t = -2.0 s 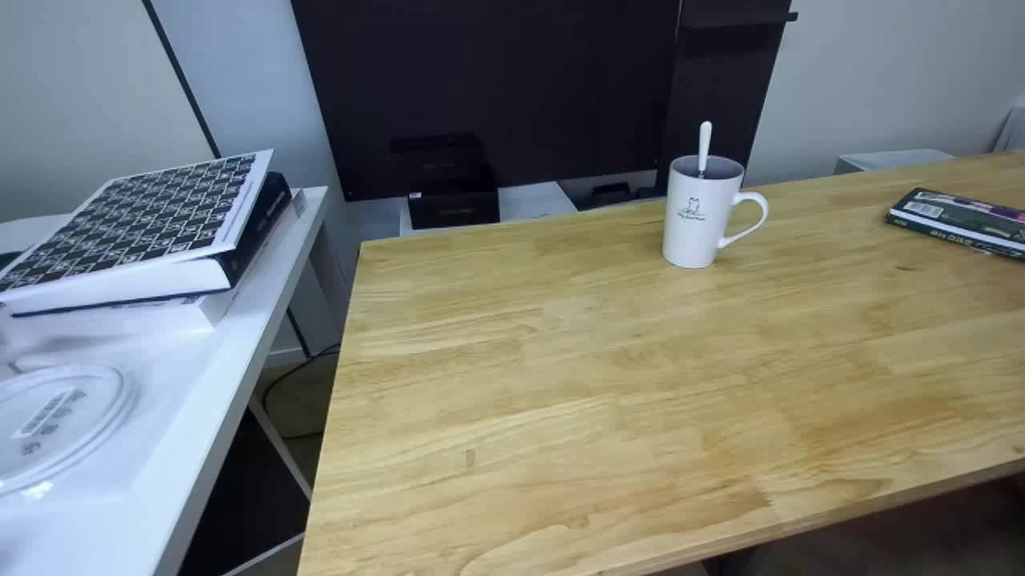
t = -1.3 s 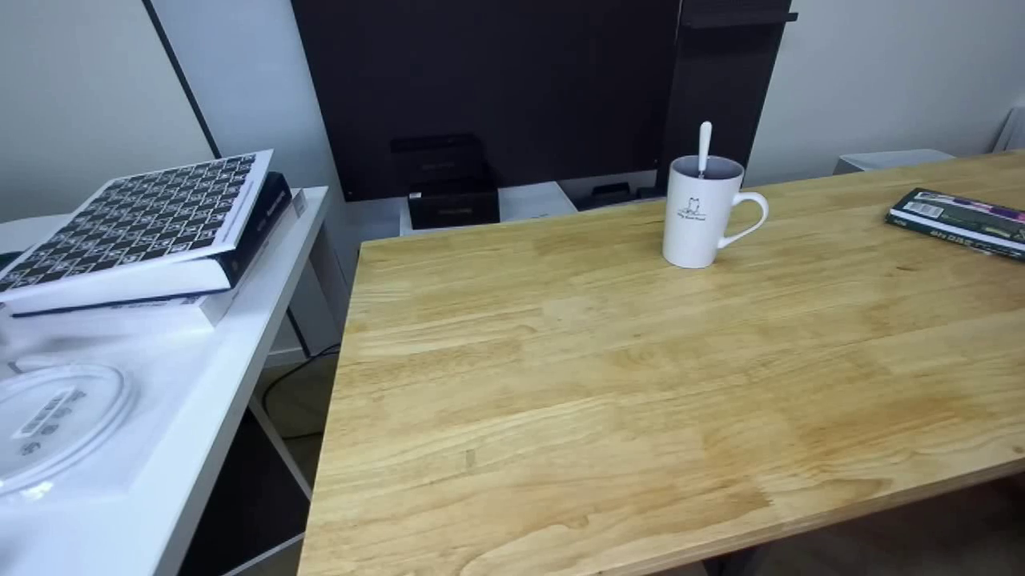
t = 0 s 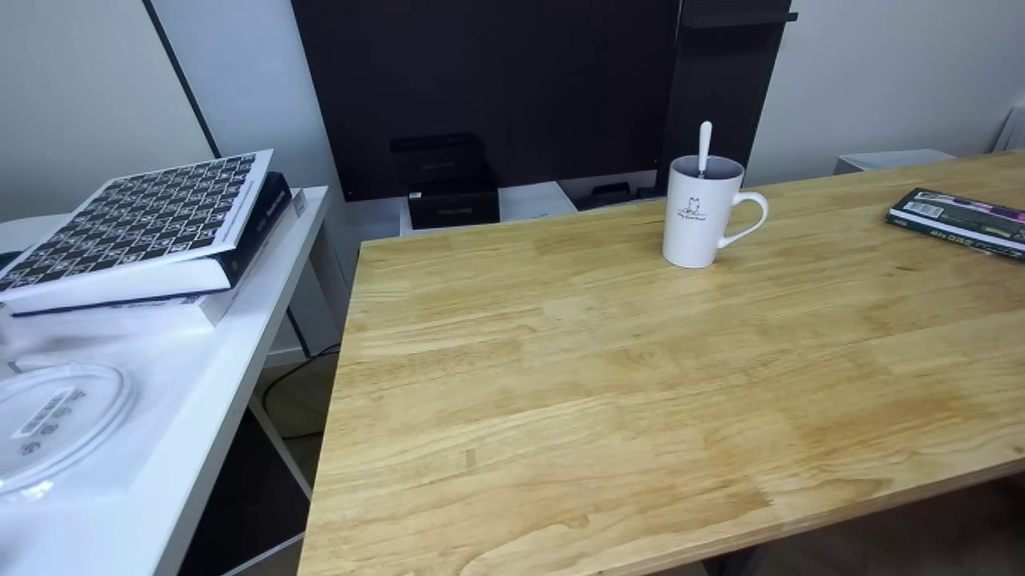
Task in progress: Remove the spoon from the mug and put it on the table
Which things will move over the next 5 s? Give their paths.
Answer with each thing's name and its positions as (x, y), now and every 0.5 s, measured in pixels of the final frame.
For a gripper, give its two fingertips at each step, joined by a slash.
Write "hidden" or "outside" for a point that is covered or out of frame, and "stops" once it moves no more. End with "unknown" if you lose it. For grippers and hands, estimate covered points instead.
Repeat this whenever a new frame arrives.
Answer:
black robot gripper: outside outside outside outside (999, 65)/(1014, 67) (905, 92)/(929, 90) (804, 106)/(834, 104) (745, 117)/(780, 112) (725, 123)/(764, 110) (706, 129)/(749, 109) (701, 135)/(748, 115)

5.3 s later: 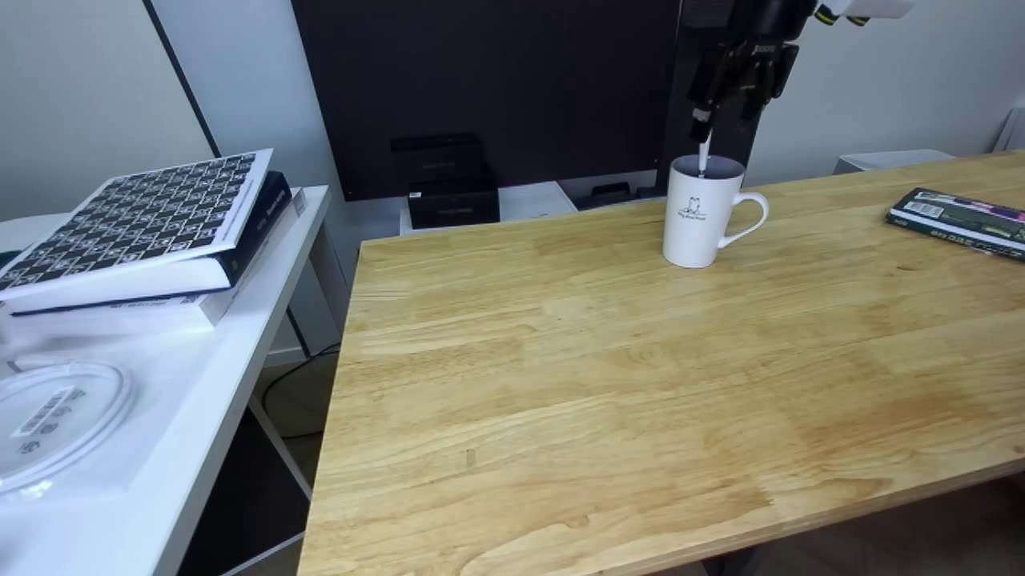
metal spoon with white handle: (700, 189) (700, 189) (700, 189) (709, 176) (736, 136) (764, 96) (812, 96) (893, 155) (906, 213) (901, 271) (899, 306)
black robot gripper: (698, 139)/(748, 120) (695, 141)/(737, 126) (692, 143)/(725, 132) (698, 129)/(724, 122) (722, 84)/(745, 78) (745, 40)/(766, 34) (786, 39)/(805, 34) (854, 104)/(872, 100) (869, 153)/(889, 149) (870, 197)/(894, 194) (871, 224)/(897, 221)

